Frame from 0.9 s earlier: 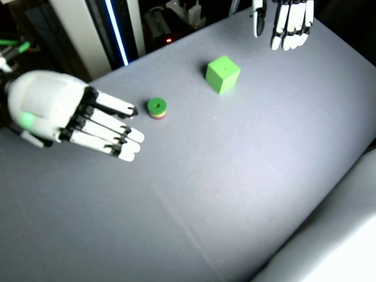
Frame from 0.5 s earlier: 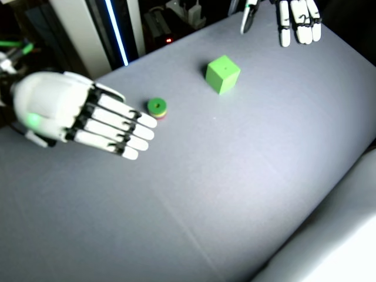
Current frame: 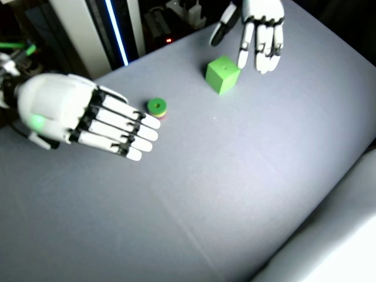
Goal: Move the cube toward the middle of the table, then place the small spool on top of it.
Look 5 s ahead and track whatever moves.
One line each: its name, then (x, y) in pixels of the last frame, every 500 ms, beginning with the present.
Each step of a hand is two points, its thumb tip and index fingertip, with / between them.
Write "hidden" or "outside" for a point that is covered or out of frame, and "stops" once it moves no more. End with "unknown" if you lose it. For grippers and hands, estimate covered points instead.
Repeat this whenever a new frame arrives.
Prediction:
green cube: (223, 75) (224, 76) (231, 80) (220, 102) (215, 114) stops
left robot hand: (127, 103)/(159, 125) (127, 104)/(159, 125) (124, 107)/(159, 125) (131, 101)/(164, 122) (136, 100)/(168, 121) (137, 95)/(171, 106) (145, 92)/(174, 91) (151, 97)/(178, 94) (150, 102)/(175, 99) (149, 105)/(166, 106) (149, 105)/(166, 106)
right robot hand: (213, 44)/(241, 66) (220, 57)/(236, 88) (234, 64)/(241, 95) (226, 87)/(228, 119) (215, 98)/(223, 133) (228, 85)/(245, 113) (246, 59)/(279, 76) (250, 53)/(284, 67) (248, 52)/(283, 65) (249, 52)/(283, 66) (248, 52)/(280, 65)

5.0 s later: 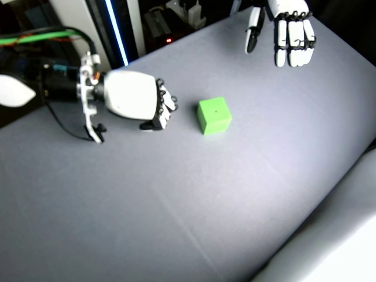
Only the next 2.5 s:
left robot hand: (149, 105)/(166, 106) (163, 106)/(180, 108) (197, 99)/(216, 99) (204, 100)/(223, 99) (209, 100)/(230, 98) (208, 97)/(238, 92)

